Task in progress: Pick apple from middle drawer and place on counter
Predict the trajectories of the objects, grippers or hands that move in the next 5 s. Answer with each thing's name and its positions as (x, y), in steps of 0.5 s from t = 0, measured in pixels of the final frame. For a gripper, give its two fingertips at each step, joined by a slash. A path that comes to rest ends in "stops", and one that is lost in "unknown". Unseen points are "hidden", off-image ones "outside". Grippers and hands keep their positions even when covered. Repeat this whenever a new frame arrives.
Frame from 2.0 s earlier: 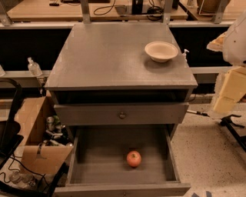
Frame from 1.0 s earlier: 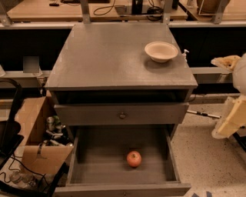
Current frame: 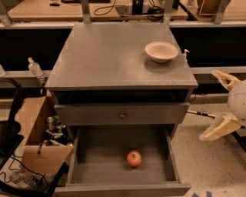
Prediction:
robot gripper with yellow fingers: (212, 72)/(200, 138) (202, 84)/(189, 145) (192, 97)/(177, 151) (183, 111)/(168, 160) (175, 128)/(164, 173) (168, 129)/(157, 172) (153, 132)/(144, 171) (144, 137)/(137, 174) (135, 149)/(130, 173) (133, 151)/(128, 169) (131, 148)/(127, 167)

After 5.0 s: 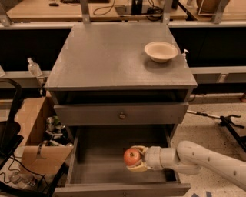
red apple: (132, 157) (139, 140) (131, 102) (118, 67) (107, 53) (108, 49) (111, 44) (117, 42) (120, 37) (118, 37) (117, 37)
robot gripper with yellow fingers: (131, 148)/(127, 167) (136, 129)/(134, 153) (130, 91)/(127, 117) (120, 57)/(114, 84) (110, 45)/(101, 70) (110, 41)/(101, 65) (113, 38)/(104, 57) (118, 37)/(110, 51) (120, 32)/(112, 44) (118, 32)/(111, 44) (117, 32)/(109, 43)

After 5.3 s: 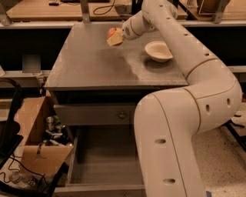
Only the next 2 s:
robot gripper with yellow fingers: (116, 32)/(108, 43) (116, 35)/(107, 46) (116, 37)/(107, 47) stops

